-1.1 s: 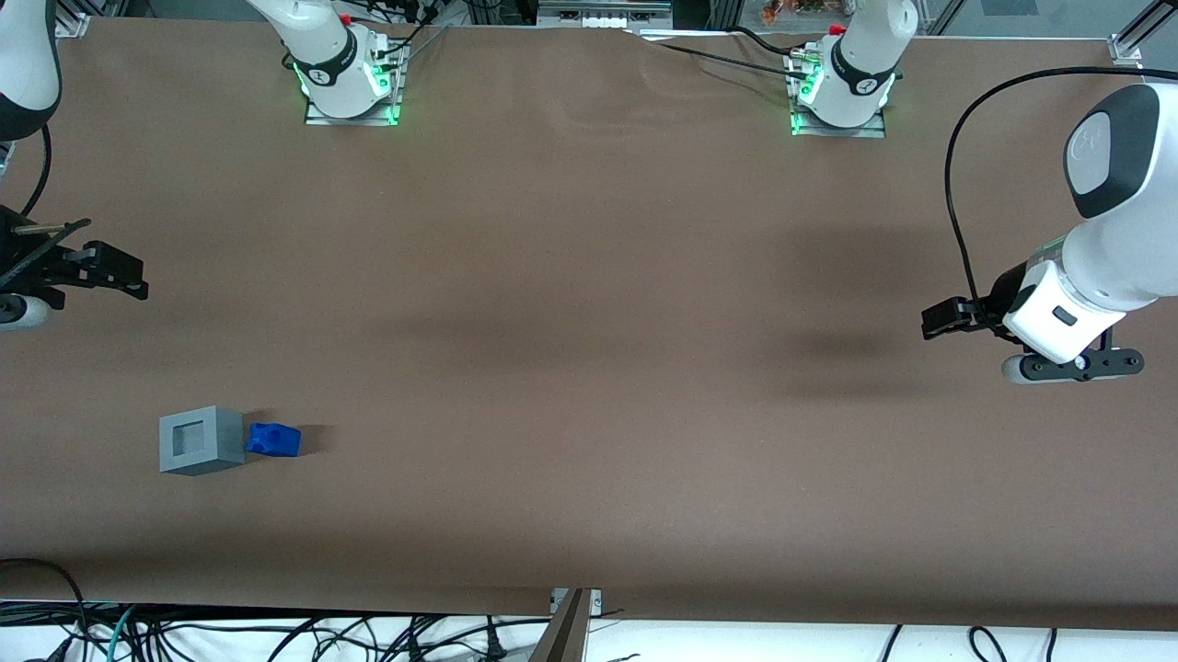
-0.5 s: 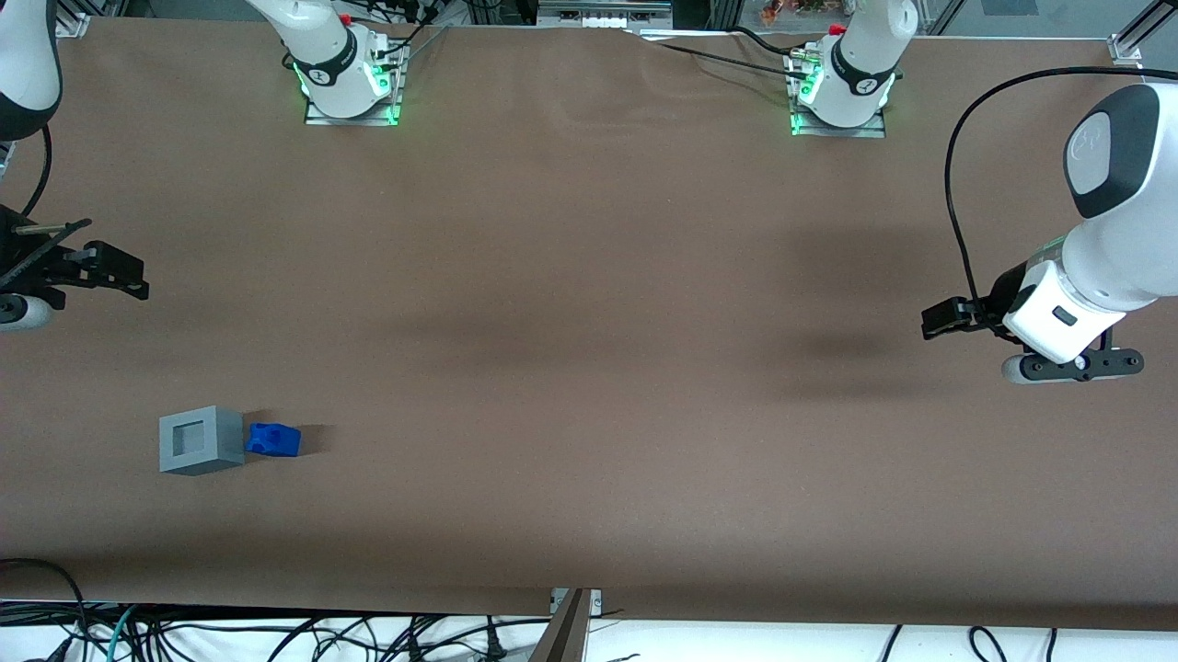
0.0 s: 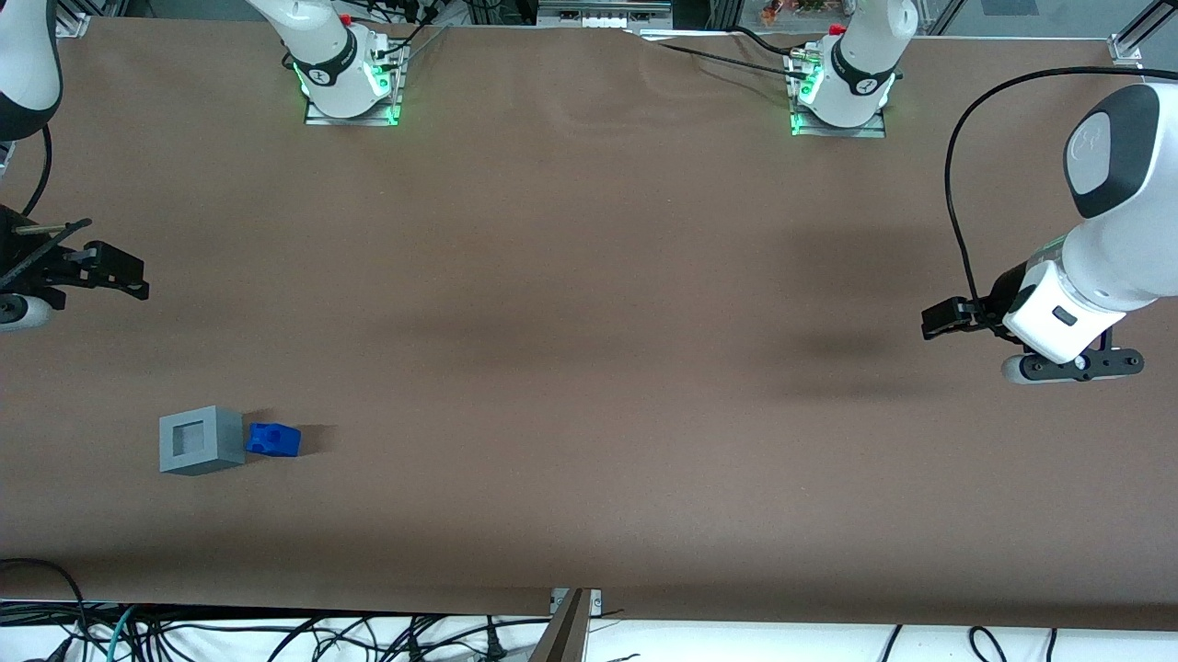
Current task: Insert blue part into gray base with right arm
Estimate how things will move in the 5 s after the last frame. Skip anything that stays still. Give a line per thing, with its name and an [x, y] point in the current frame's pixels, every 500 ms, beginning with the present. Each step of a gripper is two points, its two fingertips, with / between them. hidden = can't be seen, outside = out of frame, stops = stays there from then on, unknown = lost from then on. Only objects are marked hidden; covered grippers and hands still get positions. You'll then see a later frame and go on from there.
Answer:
gripper: [67, 303]/[142, 293] [67, 303]/[143, 293] [67, 303]/[143, 293] [66, 304]/[142, 294] [50, 302]/[126, 295] [45, 317]/[122, 310] [124, 389]/[190, 381] [213, 430]/[269, 428] [240, 441]/[292, 439] [250, 444]/[289, 442] [246, 447]/[274, 446]

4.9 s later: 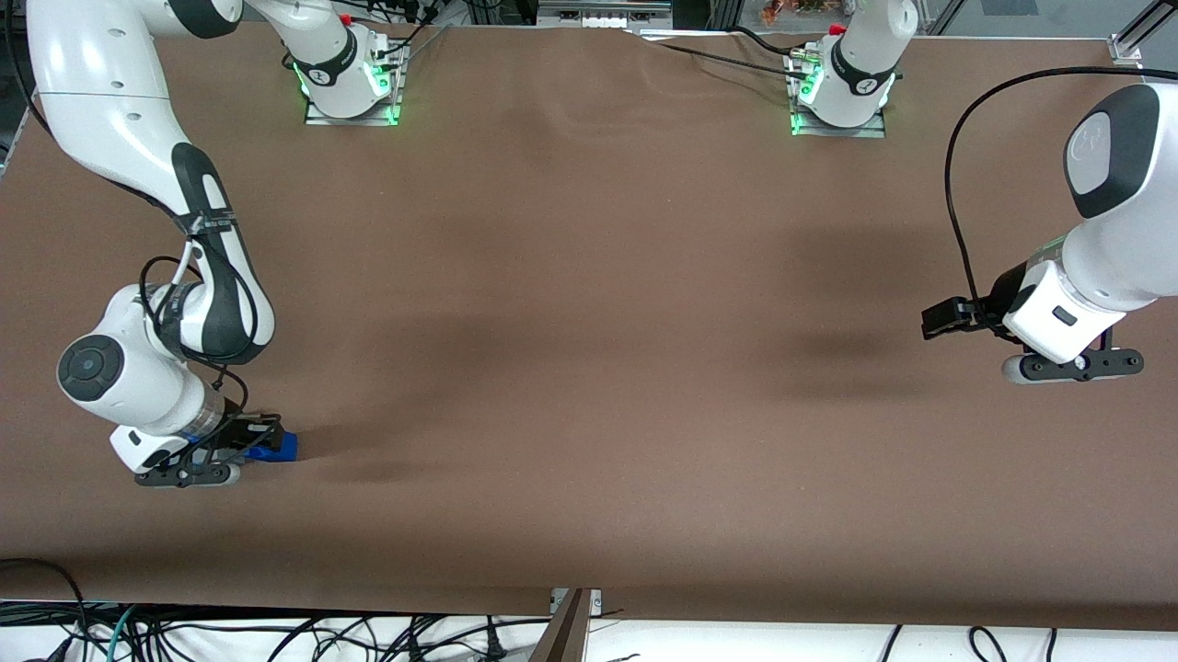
blue block part: [271, 445] [212, 431] [189, 436] [170, 441] [171, 438] stops
gripper: [250, 447]/[278, 447] [182, 435]/[215, 431] [132, 446]/[166, 438] [143, 448]/[175, 440] [143, 444]/[174, 437] [145, 444]/[176, 437] [146, 444]/[177, 437] [161, 445]/[191, 439] [140, 452]/[198, 440] [106, 429]/[171, 416] [90, 368]/[160, 358]

